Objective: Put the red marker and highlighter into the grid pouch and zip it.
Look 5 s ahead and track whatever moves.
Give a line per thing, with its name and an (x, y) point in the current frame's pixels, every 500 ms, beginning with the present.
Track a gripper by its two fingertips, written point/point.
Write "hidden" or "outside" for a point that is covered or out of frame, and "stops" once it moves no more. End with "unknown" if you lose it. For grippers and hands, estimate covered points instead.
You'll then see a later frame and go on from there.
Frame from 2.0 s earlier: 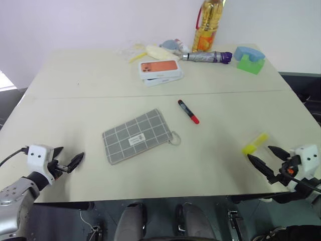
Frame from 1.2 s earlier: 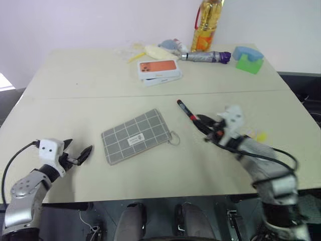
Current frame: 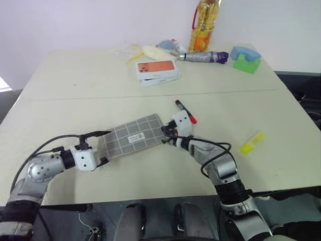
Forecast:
grey grid pouch: (133, 136) (133, 135) (136, 126) (145, 120) (147, 118) (156, 108) (160, 109) (165, 110) (168, 107) (168, 104) (159, 99)
left gripper: (112, 132)/(115, 155) (125, 144)/(125, 145) (128, 133)/(126, 138) (134, 130)/(135, 133) (137, 129)/(138, 132) (148, 126)/(149, 129) (148, 118)/(151, 120) (152, 117)/(155, 119) (156, 115)/(158, 117) (155, 113)/(157, 116) (147, 107)/(149, 110)
right gripper: (161, 129)/(163, 127) (161, 129)/(163, 127) (178, 113)/(191, 105) (174, 119)/(189, 109) (176, 117)/(179, 114) (159, 121)/(161, 119) (159, 125)/(160, 123) (153, 128)/(154, 126) (147, 131)/(149, 129) (146, 131)/(149, 128) (169, 123)/(183, 102)

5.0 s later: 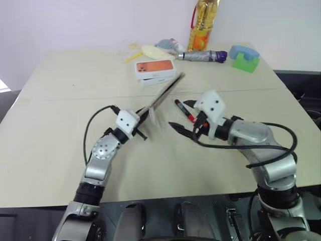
grey grid pouch: (159, 99) (146, 102) (148, 105) (159, 111) (163, 112) (165, 111) (165, 114) (173, 122) (176, 130) (181, 129) (186, 123)
red and black marker: (187, 111) (187, 111) (195, 111) (206, 115) (208, 117) (208, 119) (207, 121) (202, 125) (188, 135) hidden hidden
left gripper: (147, 107)/(149, 110) (132, 108)/(135, 112) (134, 111)/(136, 114) (146, 121)/(148, 125) (149, 123)/(151, 126) (149, 122)/(151, 126) (151, 126)/(152, 130) (156, 131)/(156, 135) (159, 134)/(158, 139) (161, 132)/(160, 137) (166, 128)/(166, 133)
right gripper: (169, 123)/(183, 102) (179, 121)/(192, 109) (196, 119)/(202, 114) (211, 124)/(216, 119) (213, 126)/(219, 120) (212, 128)/(218, 123) (212, 129)/(218, 123) (206, 130)/(209, 124) (189, 138)/(190, 132) (197, 136)/(204, 119) (227, 133)/(242, 124)

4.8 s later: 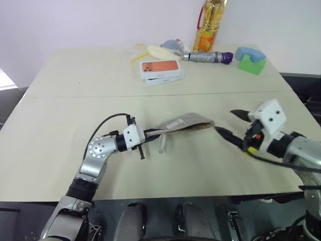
grey grid pouch: (183, 125) (191, 121) (186, 117) (183, 114) (183, 113) (184, 114) (187, 124) (191, 125) (188, 114) (182, 104) (189, 112)
yellow highlighter: (254, 143) (254, 143) (252, 122) (231, 120) (216, 124) (215, 125) (203, 130) (196, 125) (194, 111) (188, 98) hidden
left gripper: (162, 130)/(161, 134) (171, 127)/(172, 131) (167, 123)/(168, 127) (164, 119)/(165, 123) (164, 118)/(165, 122) (167, 121)/(166, 126) (173, 130)/(171, 135) (173, 128)/(172, 133) (170, 119)/(171, 124) (167, 110)/(169, 114) (170, 118)/(172, 122)
right gripper: (214, 127)/(230, 111) (245, 142)/(261, 142) (249, 127)/(258, 126) (230, 127)/(237, 122) (215, 132)/(223, 125) (216, 133)/(223, 125) (203, 137)/(208, 128) (196, 132)/(203, 114) (188, 124)/(196, 108) (173, 119)/(179, 116) (226, 106)/(230, 105)

